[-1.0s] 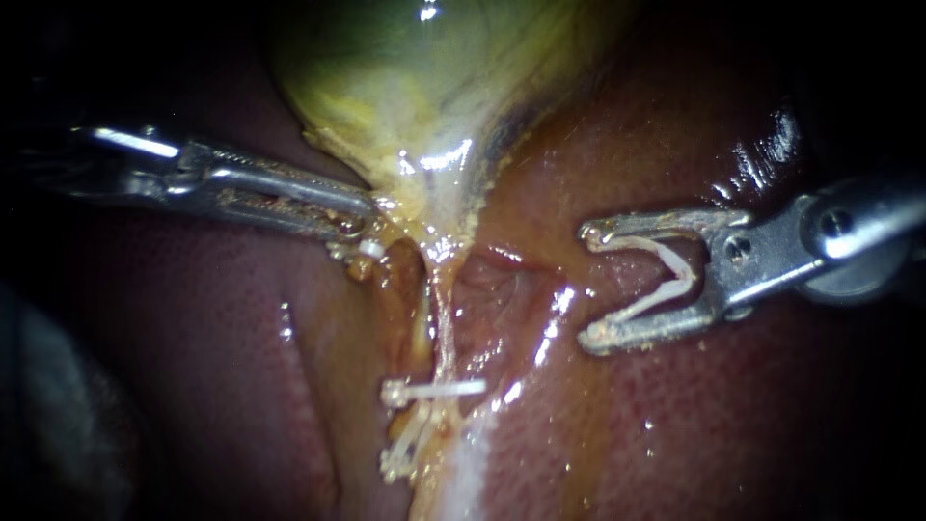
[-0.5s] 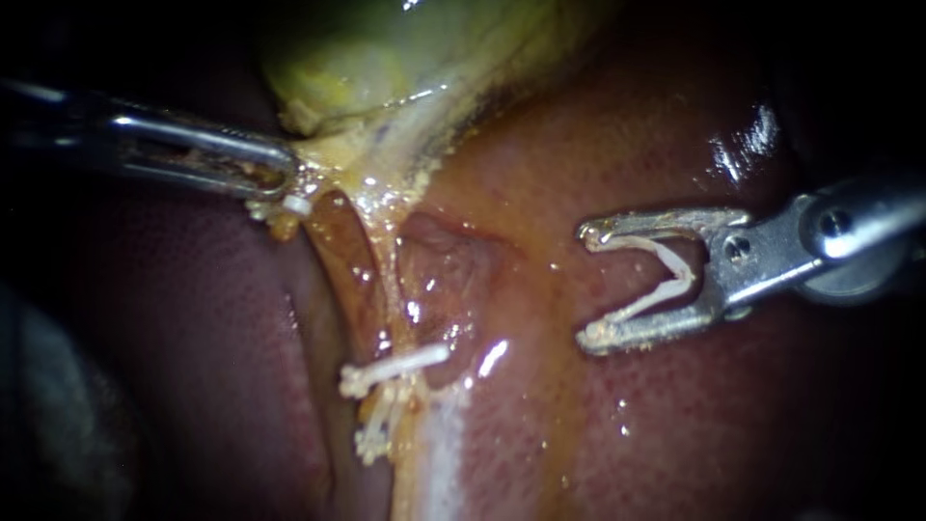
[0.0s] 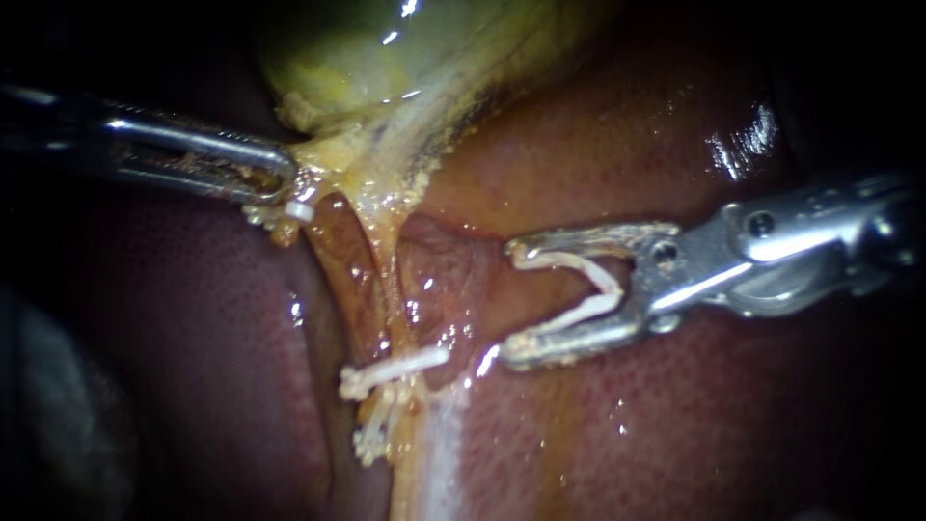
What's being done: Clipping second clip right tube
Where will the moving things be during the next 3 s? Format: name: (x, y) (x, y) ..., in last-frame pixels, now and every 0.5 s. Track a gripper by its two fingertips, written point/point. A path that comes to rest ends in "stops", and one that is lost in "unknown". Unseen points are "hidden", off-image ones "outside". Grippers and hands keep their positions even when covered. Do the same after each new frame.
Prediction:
white surgical clip: (567, 298) (472, 321) (419, 347) (394, 375) (372, 396) (364, 385) (362, 375)
right gripper: (511, 250)/(506, 355) (434, 277)/(409, 372) (382, 307)/(356, 398) (347, 338)/(332, 428) (316, 366)/(310, 447) (305, 374)/(299, 416) (299, 370)/(295, 389)

